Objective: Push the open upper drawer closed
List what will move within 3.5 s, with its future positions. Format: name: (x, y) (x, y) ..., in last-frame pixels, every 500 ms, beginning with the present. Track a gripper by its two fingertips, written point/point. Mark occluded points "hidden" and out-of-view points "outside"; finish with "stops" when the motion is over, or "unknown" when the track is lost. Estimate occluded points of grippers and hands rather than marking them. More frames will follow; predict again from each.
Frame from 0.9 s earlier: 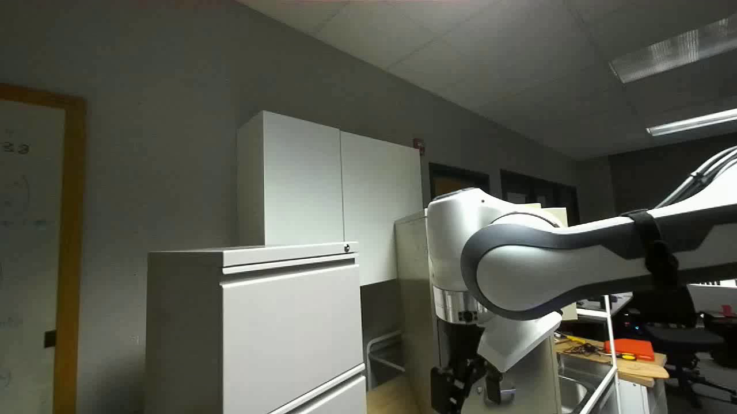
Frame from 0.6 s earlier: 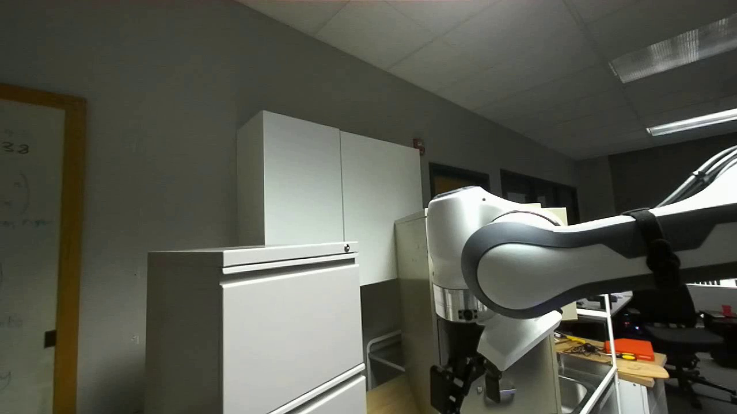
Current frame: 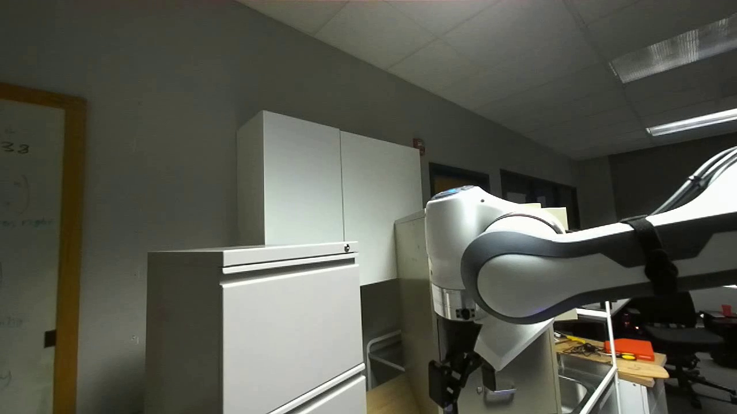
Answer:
beige filing cabinet drawer: (504, 268) (504, 268) (504, 268) (504, 268) (504, 268) (502, 267) (496, 265) (490, 262)
gripper: (490, 389)/outside (464, 335)/(443, 351) (461, 292)/(460, 292) (475, 267)/(475, 268) (471, 259)/(471, 259) (465, 259)/(464, 259) (459, 258)/(459, 258) (453, 262)/(453, 262)

